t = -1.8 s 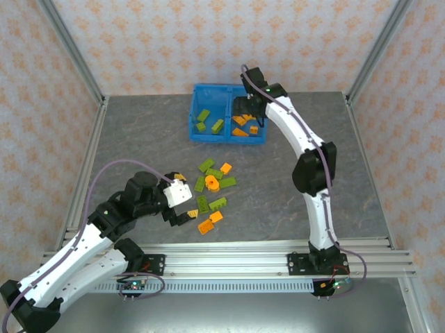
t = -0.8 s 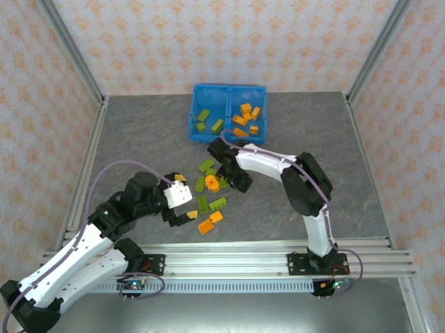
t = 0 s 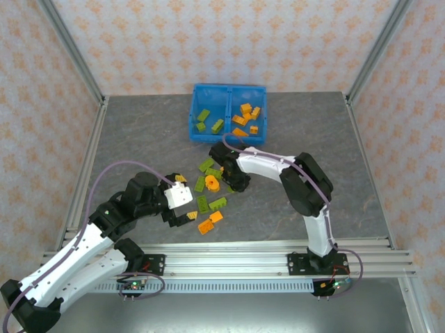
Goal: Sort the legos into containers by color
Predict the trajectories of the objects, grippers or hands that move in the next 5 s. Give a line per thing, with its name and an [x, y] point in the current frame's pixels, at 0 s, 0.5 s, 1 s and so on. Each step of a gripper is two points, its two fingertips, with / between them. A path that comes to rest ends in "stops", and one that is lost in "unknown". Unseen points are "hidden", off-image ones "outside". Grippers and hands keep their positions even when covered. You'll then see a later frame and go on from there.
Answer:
long green brick: [229, 185] [237, 174] [241, 169] [241, 169] [242, 171] [245, 172] hidden hidden [216, 114] stops
robot's left gripper: [187, 183]/[196, 211] [182, 180]/[194, 208] [179, 177]/[192, 204] [183, 180]/[195, 208] [185, 181]/[196, 209] [182, 179]/[194, 206] [175, 173]/[191, 199] [176, 172]/[192, 198] [179, 150]/[203, 160] [203, 186]/[225, 181] [208, 183]/[220, 179]
robot's right gripper: [234, 183]/[239, 187] [225, 147]/[229, 148] [223, 150]/[240, 148] [239, 170]/[255, 158] [239, 174]/[246, 168] [238, 161]/[245, 159] [205, 107]/[212, 107] [202, 114]/[214, 114] [226, 111]/[244, 112] [246, 179]/[270, 181] [248, 186]/[272, 188]

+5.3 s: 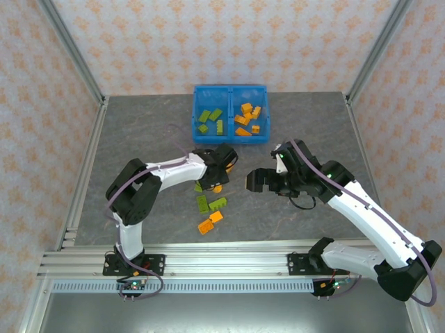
round orange piece: [216, 185] [216, 185] hidden hidden [254, 125] stops
small orange brick: [227, 167] [228, 166] [228, 166] [228, 166] [228, 166] hidden hidden hidden hidden hidden [248, 114]
robot's left gripper: [209, 184]/[221, 180] [211, 185]/[220, 183] [238, 117]/[248, 115] [240, 114]/[252, 113] [240, 87]/[257, 88] [184, 149]/[202, 176] [174, 182]/[187, 211] [176, 184]/[187, 214] [183, 180]/[194, 211] [182, 173]/[198, 200] [192, 161]/[216, 169]
robot's right gripper: [250, 184]/[274, 188] [251, 183]/[275, 187] [266, 166]/[290, 174] [266, 164]/[289, 174] [262, 163]/[286, 173] [234, 156]/[256, 166] [223, 163]/[239, 170] [230, 168]/[236, 170] [245, 125]/[252, 128] [240, 110]/[253, 114] [251, 115]/[270, 120]

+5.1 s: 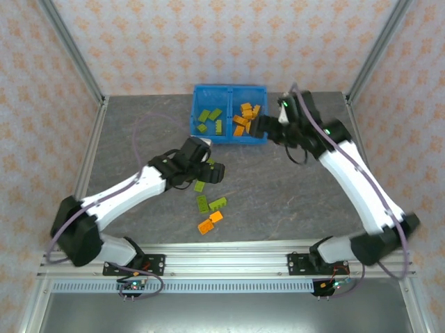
long green brick: [216, 171] [216, 171] hidden hidden hidden [209, 122] [209, 122] [208, 121] hidden hidden hidden
robot's left gripper: [196, 165]/[219, 170] [205, 169]/[227, 172] [207, 174]/[224, 177] [209, 173]/[223, 176] [209, 128]/[224, 129] [203, 113]/[219, 112] [194, 110]/[216, 111] [198, 147]/[213, 163] [201, 159]/[214, 171] [201, 163]/[209, 170] [203, 165]/[207, 168]
robot's right gripper: [253, 129]/[276, 134] [260, 167]/[284, 172] [262, 165]/[286, 171] [260, 169]/[283, 176] [259, 170]/[283, 177] [263, 170]/[286, 178] [260, 168]/[284, 177] [256, 168]/[279, 175] [260, 170]/[283, 177] stops

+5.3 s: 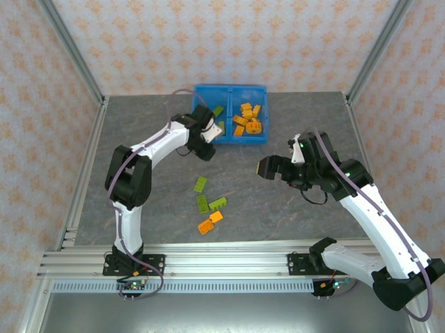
long green brick: [200, 184] [200, 184] [200, 184] [200, 184] [200, 184] hidden hidden hidden [217, 107] stops
robot's left gripper: [203, 152]/[209, 156] [207, 104]/[215, 106] [203, 113]/[215, 116] [191, 171]/[203, 174] [195, 182]/[207, 186] [197, 183]/[204, 185] [205, 132]/[213, 134] [209, 104]/[220, 105] [199, 107]/[214, 109] [163, 161]/[183, 183] [157, 199]/[165, 229]
robot's right gripper: [260, 170]/[283, 178] [261, 170]/[284, 178] [262, 170]/[284, 178] [251, 171]/[274, 177] [251, 171]/[274, 177] [251, 171]/[274, 177] [251, 171]/[273, 177] [253, 170]/[275, 177] [250, 173]/[273, 179] [211, 223]/[234, 212] [198, 238]/[217, 224]

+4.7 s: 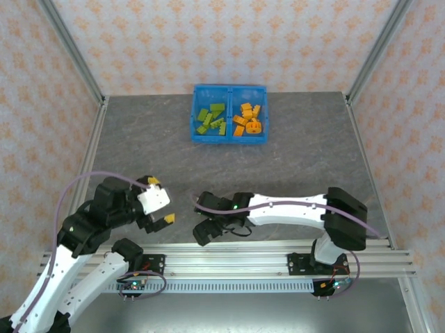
long green brick: hidden [202, 204] [202, 204] [202, 204] [202, 204] [202, 204] [202, 204] [202, 204] [202, 204] hidden [220, 112]
robot's left gripper: [160, 184]/[173, 213] [157, 204]/[164, 233] [158, 206]/[164, 236] [166, 201]/[173, 231] [182, 168]/[198, 190] [168, 163]/[194, 167] [183, 187]/[201, 182] [194, 198]/[207, 194] [198, 201]/[206, 199] [200, 139]/[207, 137] [203, 107]/[214, 103]
robot's right gripper: [202, 236]/[223, 222] [198, 234]/[215, 222] [198, 226]/[207, 220] [218, 182]/[229, 179] [240, 108]/[250, 110] [233, 96]/[249, 99] [239, 141]/[262, 138] [246, 180]/[268, 179] [247, 179]/[269, 178] [247, 175]/[268, 176] [250, 173]/[271, 174]

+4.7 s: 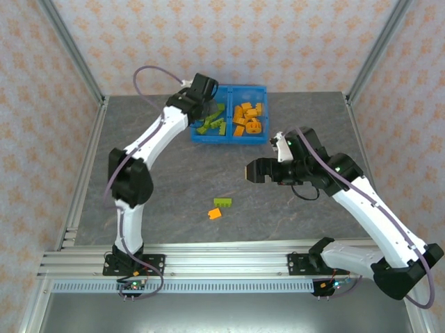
long green brick: [222, 203] [222, 203] [222, 203] hidden hidden hidden hidden hidden [211, 133] stops
robot's left gripper: [202, 110]/[209, 106] [202, 109]/[215, 105] [186, 120]/[204, 118] [204, 194]/[230, 194] [214, 203]/[230, 203] [214, 185]/[229, 184] [196, 101]/[210, 96] [200, 108]/[216, 103] [179, 92]/[203, 87] [161, 162]/[179, 187] [168, 199]/[173, 230]
robot's right gripper: [248, 174]/[269, 175] [250, 172]/[272, 174] [251, 172]/[274, 173] [260, 190]/[284, 192] [262, 190]/[286, 193] [257, 200]/[279, 203] [257, 191]/[279, 194] [258, 187]/[281, 190] [247, 189]/[270, 190] [209, 214]/[232, 207] [209, 218]/[226, 213]

